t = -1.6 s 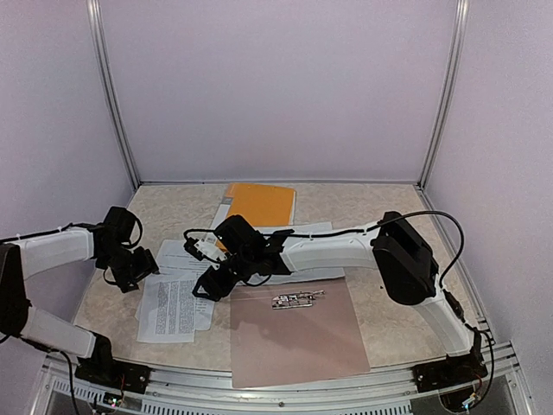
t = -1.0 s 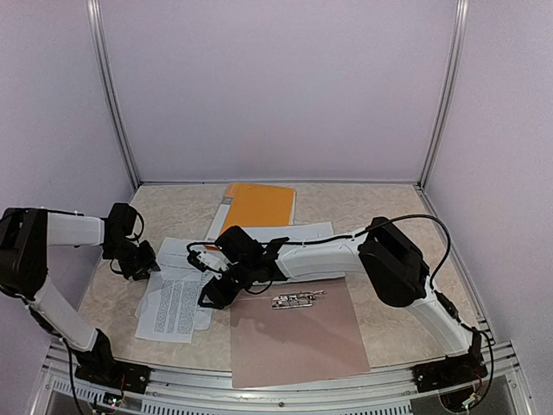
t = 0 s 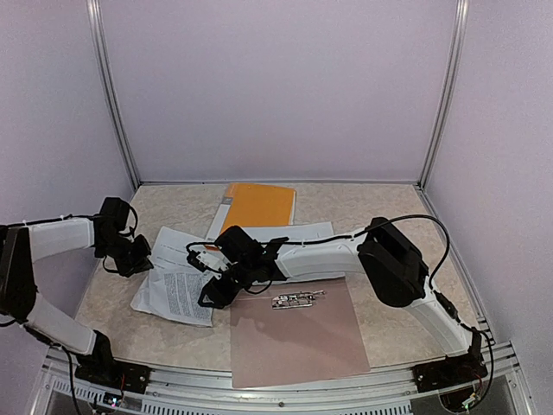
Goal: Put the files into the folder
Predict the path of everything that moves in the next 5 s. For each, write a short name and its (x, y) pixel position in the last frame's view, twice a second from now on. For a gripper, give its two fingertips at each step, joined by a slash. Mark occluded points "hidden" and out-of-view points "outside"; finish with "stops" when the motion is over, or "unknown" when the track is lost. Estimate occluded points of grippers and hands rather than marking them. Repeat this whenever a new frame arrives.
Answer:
stack of printed white papers: (179, 280) (201, 285) (223, 290) (246, 298) (270, 319) (295, 340) (300, 348) stops
left gripper: (151, 268)/(154, 266) (181, 264)/(183, 261) (210, 259)/(212, 257) (239, 260)/(242, 256) (270, 282)/(273, 279) (301, 305)/(304, 302) (304, 315)/(307, 312) (290, 327)/(294, 323) (282, 339)/(287, 335) (290, 349)/(294, 345) (300, 351)/(304, 347)
right gripper: (198, 303)/(203, 307) (248, 262)/(254, 269) (297, 221)/(305, 232) (340, 189)/(348, 203) (344, 203)/(353, 215) (349, 217)/(358, 228) (347, 230)/(357, 240) (336, 268)/(348, 278) (329, 302)/(343, 310) (331, 322)/(342, 328) (327, 325)/(336, 331)

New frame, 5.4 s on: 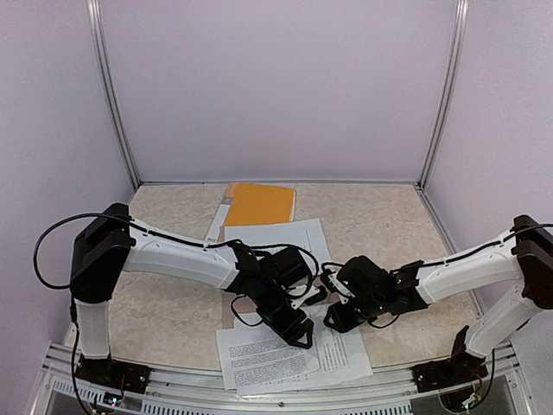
left gripper: (308, 348)/(312, 344) (273, 329)/(283, 324) (228, 319)/(238, 316) (215, 324)/(227, 324) (223, 320)/(233, 320) (231, 317)/(240, 316) (241, 314)/(248, 311) (252, 313)/(259, 310) (253, 311)/(264, 309) (239, 307)/(260, 306) (233, 305)/(257, 305)
right gripper: (324, 322)/(333, 329) (321, 321)/(330, 328) (316, 322)/(326, 329) (317, 322)/(326, 328) (319, 319)/(330, 327) (322, 316)/(334, 326) (327, 311)/(340, 324) (333, 311)/(345, 325) (338, 316)/(349, 329) (344, 328)/(355, 338) (345, 335)/(357, 343)

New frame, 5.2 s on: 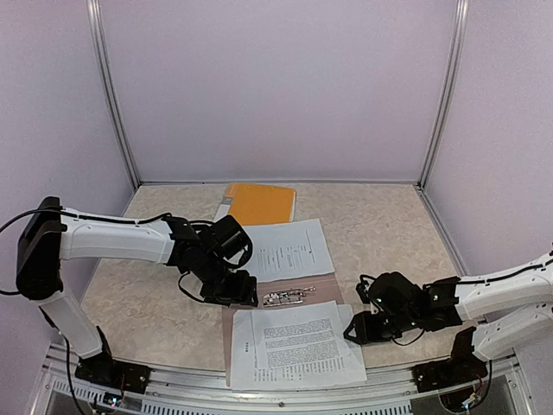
left gripper: (233, 305)/(257, 305) (230, 309)/(254, 309) (221, 317)/(246, 318) (218, 319)/(240, 319) (219, 320)/(237, 320) (220, 321)/(232, 321) (221, 322)/(228, 321) (222, 320)/(226, 318) (223, 316)/(227, 314) (226, 312)/(230, 310) (226, 311)/(231, 309)
right gripper: (344, 335)/(356, 343) (346, 332)/(356, 341) (344, 328)/(352, 337) (344, 327)/(350, 336) (343, 327)/(349, 336) (343, 327)/(349, 337) (343, 328)/(349, 337) (343, 326)/(349, 336) (343, 324)/(349, 333) (347, 321)/(352, 331) (348, 319)/(352, 329)

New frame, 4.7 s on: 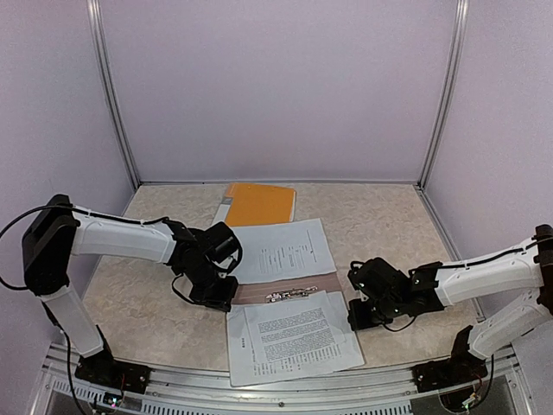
left gripper: (226, 312)/(231, 310) (226, 310)/(231, 309) (227, 309)/(231, 307) (228, 309)/(233, 307) (226, 307)/(234, 306) (223, 301)/(240, 300) (242, 288)/(258, 286) (262, 276)/(276, 271) (263, 283)/(277, 277) (273, 312)/(286, 308) (276, 333)/(290, 329)
right gripper: (348, 320)/(353, 329) (348, 319)/(352, 328) (347, 318)/(352, 328) (347, 318)/(352, 327) (344, 315)/(352, 325) (339, 308)/(349, 319) (318, 295)/(329, 305) (297, 281)/(309, 291) (296, 282)/(307, 291) (297, 285)/(308, 294) (297, 287)/(308, 296)

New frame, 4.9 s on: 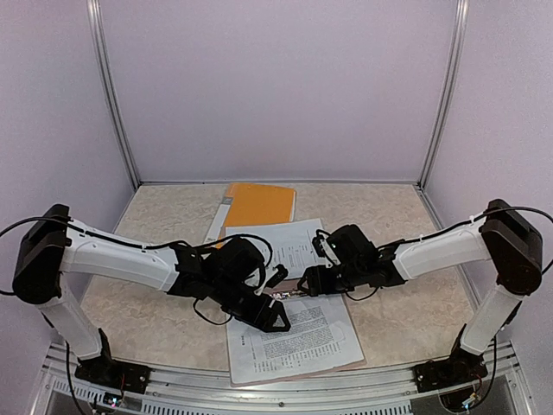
left gripper: (276, 332)/(290, 329) (274, 338)/(287, 334) (273, 342)/(285, 338) (274, 342)/(285, 338) (274, 341)/(285, 338) (274, 340)/(285, 337) (271, 337)/(283, 334) (270, 331)/(283, 327) (266, 326)/(279, 321) (259, 328)/(273, 324) (257, 323)/(271, 320)
right gripper: (297, 287)/(308, 296) (297, 288)/(308, 296) (296, 288)/(308, 296) (295, 287)/(307, 295) (289, 282)/(302, 291) (279, 280)/(294, 290) (282, 276)/(297, 286) (290, 279)/(305, 289) (302, 290)/(317, 300) (306, 296)/(320, 305) (306, 296)/(320, 305)

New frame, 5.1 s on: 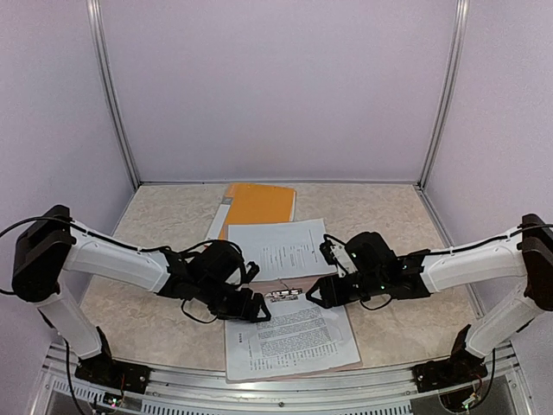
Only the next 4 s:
left gripper: (257, 322)/(270, 319) (259, 316)/(272, 313) (260, 311)/(274, 308) (261, 310)/(275, 307) (262, 308)/(276, 305) (263, 300)/(277, 297) (270, 279)/(285, 275) (272, 276)/(285, 273) (273, 282)/(283, 280)
right gripper: (306, 296)/(320, 305) (310, 298)/(323, 308) (312, 298)/(326, 308) (307, 290)/(319, 300) (302, 283)/(313, 292) stops

